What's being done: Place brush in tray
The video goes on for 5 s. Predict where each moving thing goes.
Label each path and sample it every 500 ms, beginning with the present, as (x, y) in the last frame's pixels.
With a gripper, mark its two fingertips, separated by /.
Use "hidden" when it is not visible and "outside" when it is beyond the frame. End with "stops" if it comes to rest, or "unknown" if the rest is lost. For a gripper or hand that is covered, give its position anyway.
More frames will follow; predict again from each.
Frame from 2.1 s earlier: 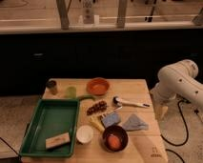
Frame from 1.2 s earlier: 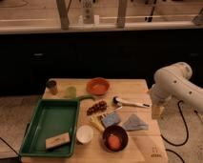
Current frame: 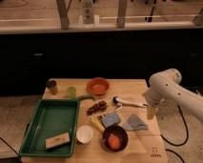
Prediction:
robot's right gripper: (150, 118)/(144, 98) (148, 118)/(142, 99) (147, 117)/(140, 99) (144, 117)/(137, 99) (142, 116)/(135, 98) (141, 115)/(135, 98) (141, 116)/(134, 99) (140, 116)/(134, 100) (140, 116)/(134, 100) (140, 117)/(134, 101) (139, 115)/(134, 102)

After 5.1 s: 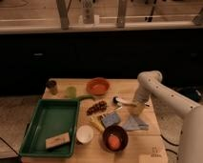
white dish brush: (130, 102) (131, 106) (132, 105) (130, 103) (128, 102) (126, 101) (124, 101) (123, 101) (122, 101) (119, 102) (116, 102)
robot's right gripper: (139, 115)/(134, 103) (138, 110)/(137, 107) (139, 106)/(138, 105) (136, 104)/(136, 103) (134, 101)/(133, 100) (132, 100)/(132, 99) (132, 100)/(131, 99) (131, 100)/(130, 99) (129, 100)/(128, 99) (127, 100)/(126, 99) (124, 101)/(123, 100)

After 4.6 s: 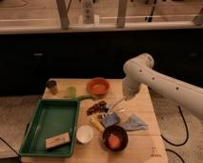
white dish brush: (119, 102) (116, 103) (113, 103) (109, 104) (106, 106) (103, 108) (99, 110) (97, 111) (94, 112) (88, 113) (81, 114)
small white bowl: (85, 134) (85, 134) (85, 134) (85, 134) (85, 134) (85, 134) (85, 134) (84, 135) (83, 137) (81, 139) (81, 141)
robot's right gripper: (127, 100)/(126, 99) (124, 101)/(123, 99) (119, 101)/(118, 100) (117, 101)/(116, 100) (113, 102)/(112, 101) (111, 103)/(109, 102) (107, 104)/(106, 103) (104, 104)/(103, 103) (100, 104)/(99, 104) (95, 105)/(94, 104) (88, 105)/(87, 105)

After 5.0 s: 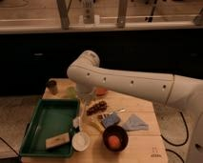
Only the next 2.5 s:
white dish brush: (81, 114) (79, 114) (76, 115) (73, 116) (70, 117) (67, 117)
small white bowl: (81, 141) (83, 138) (83, 136) (82, 136) stops
robot's right gripper: (88, 105)/(87, 105) (85, 106)/(83, 105) (81, 106)/(80, 106) (77, 106)/(76, 106) (73, 107)/(72, 106) (71, 107)/(69, 107)

